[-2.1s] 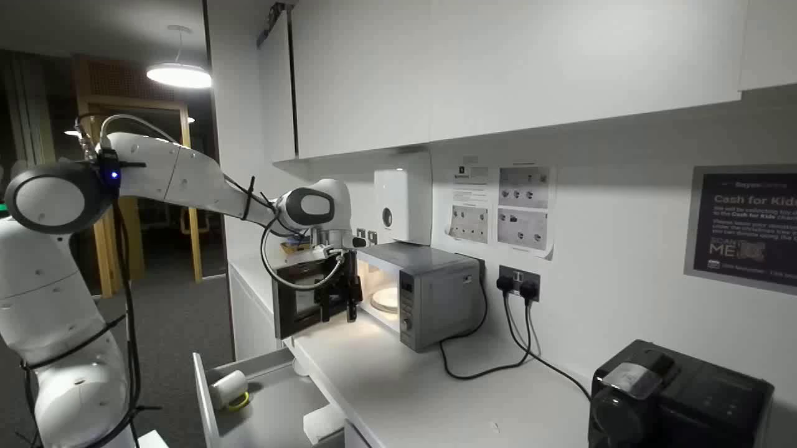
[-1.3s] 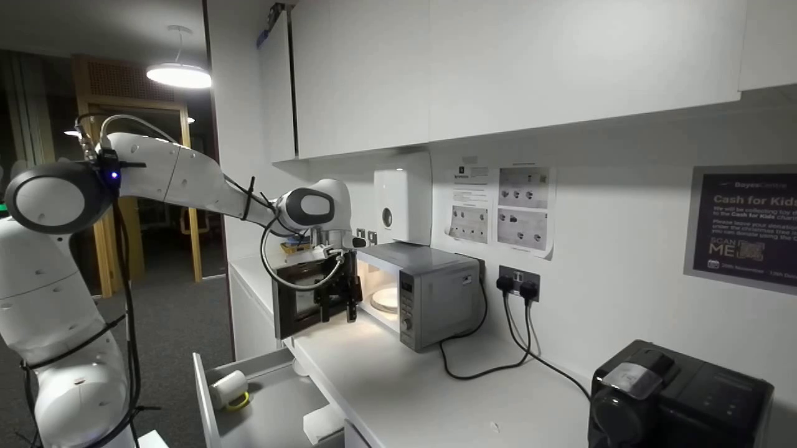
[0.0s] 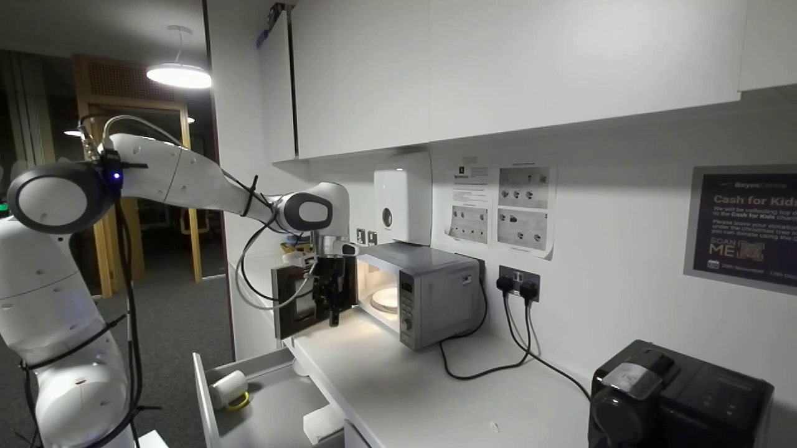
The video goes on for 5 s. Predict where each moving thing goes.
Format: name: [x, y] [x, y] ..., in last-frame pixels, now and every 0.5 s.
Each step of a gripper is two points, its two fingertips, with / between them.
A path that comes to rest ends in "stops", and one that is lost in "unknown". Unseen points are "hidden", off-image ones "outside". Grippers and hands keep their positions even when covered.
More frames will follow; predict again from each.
gripper: [335, 327]/[321, 319] [328, 328]/[317, 317] [333, 328]/[325, 315] [334, 324]/[332, 306] [331, 316]/[332, 298] [325, 304]/[331, 285] [322, 300]/[333, 281] [325, 297]/[337, 276] [325, 297]/[337, 276] [326, 301]/[337, 279] [332, 306]/[343, 283]

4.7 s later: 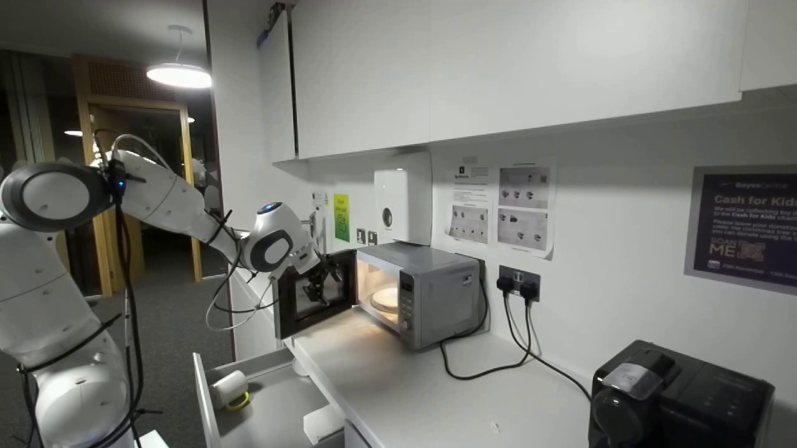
gripper: [329, 303]/[339, 281] [336, 307]/[347, 285] [344, 307]/[353, 285] [354, 309]/[357, 289] [370, 316]/[369, 296] [371, 313]/[365, 295] [374, 312]/[363, 296] [377, 312]/[364, 298] [380, 307]/[365, 294] [380, 310]/[364, 298] [380, 313]/[363, 301]

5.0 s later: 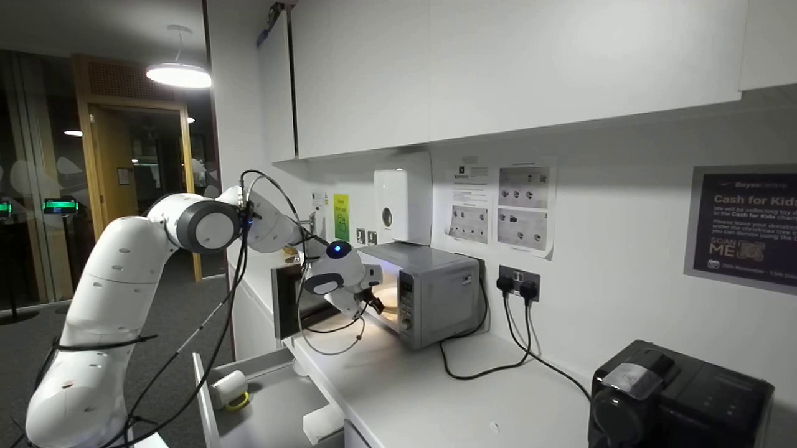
gripper: [380, 313]/[363, 301] [380, 314]/[363, 303] [382, 312]/[365, 301] [383, 310]/[368, 298] [382, 309]/[369, 296] [387, 306]/[375, 291] [391, 307]/[381, 291] [391, 309]/[382, 291] [393, 305]/[385, 287] stops

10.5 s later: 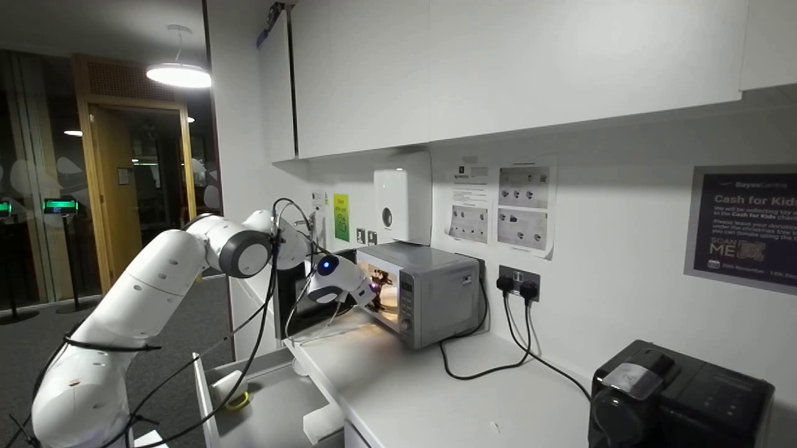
gripper: [385, 307]/[391, 285] [388, 306]/[392, 291] [387, 308]/[392, 292] [388, 308]/[390, 297] [385, 307]/[388, 296] [386, 306]/[387, 300] [388, 305]/[388, 304] [386, 304]/[387, 303] [383, 302]/[383, 302] [378, 299]/[378, 298] [373, 298]/[373, 297]

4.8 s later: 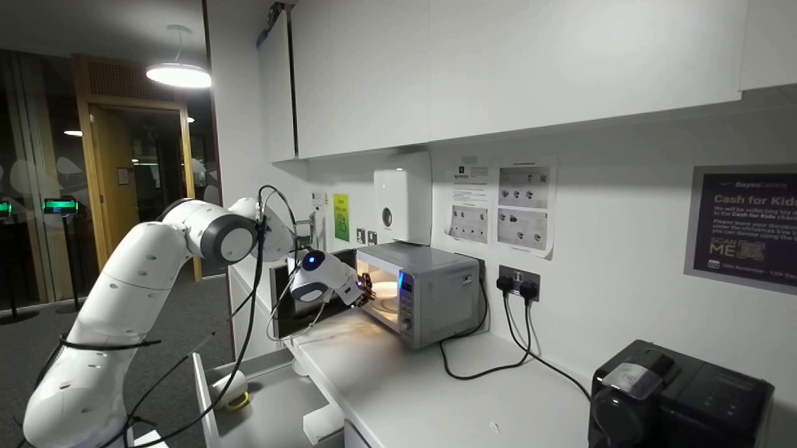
white plate: [387, 290] [385, 290] [382, 286] [381, 284] [381, 284] [381, 287] [381, 290] [379, 290] [376, 290] [373, 288] [368, 284]
gripper: [375, 298]/[375, 297] [371, 299]/[371, 298] [370, 294]/[370, 293] [370, 292]/[370, 291] [369, 292]/[370, 291] [369, 296]/[369, 295] [368, 297]/[368, 297] [364, 298]/[365, 297] [362, 296]/[362, 296] [359, 296]/[360, 295] [353, 288]/[353, 288]

